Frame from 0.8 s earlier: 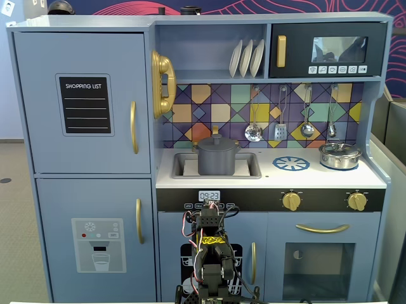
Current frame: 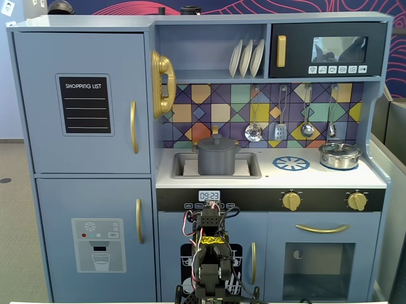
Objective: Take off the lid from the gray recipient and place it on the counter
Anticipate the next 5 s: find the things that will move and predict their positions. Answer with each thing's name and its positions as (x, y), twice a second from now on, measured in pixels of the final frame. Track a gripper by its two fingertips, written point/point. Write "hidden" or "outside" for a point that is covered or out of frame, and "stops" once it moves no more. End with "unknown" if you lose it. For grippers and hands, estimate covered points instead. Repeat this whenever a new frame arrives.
gray pot lid: (216, 144) (216, 144) (216, 144) (216, 144) (216, 144) (216, 143) (216, 141) (229, 131) (259, 134) (275, 149) (279, 161)
black robot gripper: (211, 214)/(214, 214) (209, 176)/(217, 175) (208, 144)/(221, 143) (212, 140)/(226, 139) (212, 139)/(224, 139) (213, 139)/(221, 139) (213, 136)/(219, 136) (225, 126)/(231, 127) (253, 129)/(260, 131) (270, 144)/(277, 145) (276, 156)/(282, 158)

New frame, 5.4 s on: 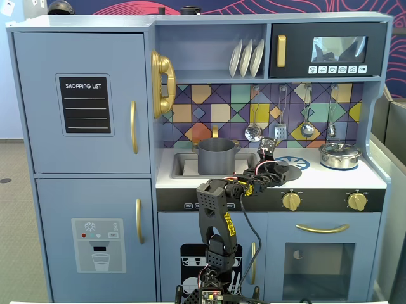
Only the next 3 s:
black robot gripper: (280, 165)/(286, 167) (279, 162)/(292, 166) (251, 162)/(261, 166) (223, 184)/(229, 186) (211, 212)/(215, 212) stops

